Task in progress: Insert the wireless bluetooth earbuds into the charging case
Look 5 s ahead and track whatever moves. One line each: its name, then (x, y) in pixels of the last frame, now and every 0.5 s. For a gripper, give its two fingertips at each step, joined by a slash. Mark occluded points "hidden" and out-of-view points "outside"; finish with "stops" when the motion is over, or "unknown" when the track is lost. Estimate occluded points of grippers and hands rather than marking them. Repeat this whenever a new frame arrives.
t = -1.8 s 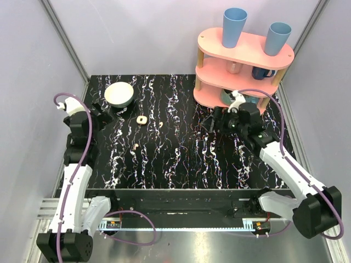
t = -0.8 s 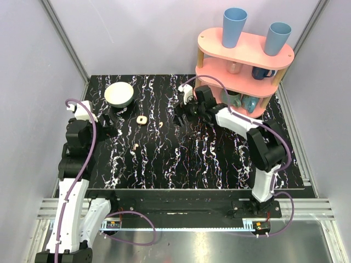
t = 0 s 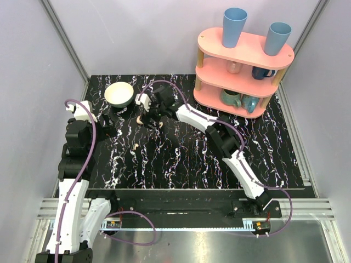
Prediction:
cream charging case: (141, 119) (141, 119) (141, 119) (141, 119) (141, 119) hidden hidden (141, 121) (141, 121) (149, 130) (164, 147)
right gripper: (143, 123)/(153, 129) (141, 123)/(151, 128) (139, 123)/(150, 128) (139, 123)/(149, 129) (139, 123)/(148, 129) (138, 122)/(147, 129) (137, 122)/(147, 129) (139, 121)/(148, 128) (140, 121)/(148, 127) (147, 128)/(154, 134) (162, 144)/(170, 152)

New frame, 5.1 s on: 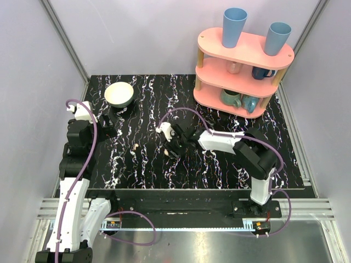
cream charging case: (168, 152) (172, 151) (173, 151) hidden hidden (177, 138) (176, 139) (175, 140) (176, 140) (176, 140) hidden
left gripper: (106, 115)/(116, 134) (107, 115)/(117, 134) (107, 115)/(117, 134) (107, 115)/(117, 134) (113, 115)/(123, 132) (129, 116)/(138, 129) (150, 123)/(156, 130) (170, 134)/(173, 137) (174, 138)/(176, 142) (176, 140)/(178, 145) (178, 141)/(179, 146)
right gripper: (167, 150)/(175, 158) (171, 150)/(179, 159) (172, 150)/(180, 159) (171, 151)/(180, 161) (172, 148)/(179, 157) (176, 139)/(178, 148) stops

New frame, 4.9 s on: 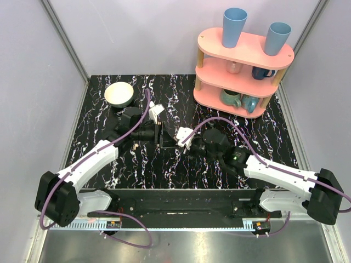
cream charging case: hidden hidden hidden (176, 133) (163, 134) (157, 137) stops
left gripper: (178, 141)/(179, 146) (179, 141)/(179, 146) (179, 141)/(179, 146) (176, 132)/(177, 137) (161, 134)/(164, 140) (156, 137)/(160, 142) stops
right gripper: (178, 138)/(178, 146) (178, 138)/(178, 146) (178, 138)/(178, 146) (185, 148)/(191, 159) (174, 139)/(188, 154) (166, 140)/(181, 153) (158, 136)/(168, 144) (154, 134)/(162, 139) stops

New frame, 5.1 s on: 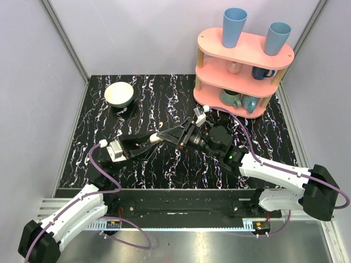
cream charging case: (156, 138) (157, 137) (157, 136) (157, 135) (157, 135) (161, 132) (161, 138) (161, 144) (159, 145) (150, 143) (146, 142)
left gripper: (155, 136)/(159, 142) (156, 135)/(160, 142) (156, 135)/(160, 141) (156, 135)/(160, 141) (156, 134)/(160, 140) (161, 132)/(163, 138) (160, 137)/(163, 143) (160, 144)/(162, 150) (158, 145)/(161, 151) (149, 144)/(153, 150) (145, 143)/(149, 149)
right gripper: (156, 134)/(161, 139) (157, 134)/(162, 138) (157, 133)/(162, 138) (158, 134)/(162, 138) (164, 135)/(168, 139) (166, 140)/(170, 144) (166, 140)/(169, 144) (164, 137)/(167, 141) (162, 137)/(166, 141) (183, 122)/(193, 138) (186, 119)/(188, 131)

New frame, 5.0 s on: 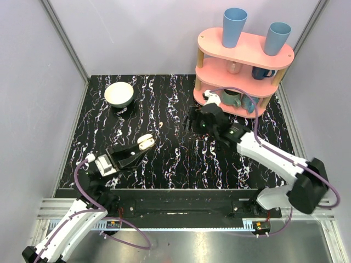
cream charging case: (146, 142) (139, 142) stops
left gripper: (145, 143)/(149, 149) (139, 144)/(143, 150) stops
right gripper: (186, 118)/(187, 130) (171, 112)/(172, 124) (168, 111)/(169, 122) (166, 111)/(167, 121) (163, 110)/(164, 119) (161, 115)/(165, 122) (159, 119)/(166, 123) (158, 121)/(164, 124) stops

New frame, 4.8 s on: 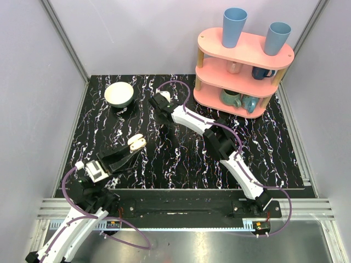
cream charging case: (137, 142) (137, 142) (137, 142) (138, 142) (138, 142) (139, 142) (142, 140) (144, 138) (143, 136) stops
cream wireless earbud: hidden hidden hidden hidden hidden hidden (169, 110) (161, 117) (154, 124) (150, 129) (147, 131)
left gripper: (137, 144)/(140, 150) (137, 144)/(140, 150) (137, 144)/(140, 150) (137, 143)/(141, 149) (138, 143)/(142, 149) (139, 143)/(142, 149) (141, 141)/(145, 147) (143, 139)/(147, 145) stops
right gripper: (159, 122)/(162, 124) (159, 122)/(162, 124) (159, 122)/(162, 123) (162, 118)/(166, 120) (166, 115)/(169, 117) (169, 112)/(172, 114) (168, 112)/(171, 110) (160, 119)/(163, 116) (153, 126)/(156, 124) (148, 131)/(151, 129) (146, 133)/(149, 130)

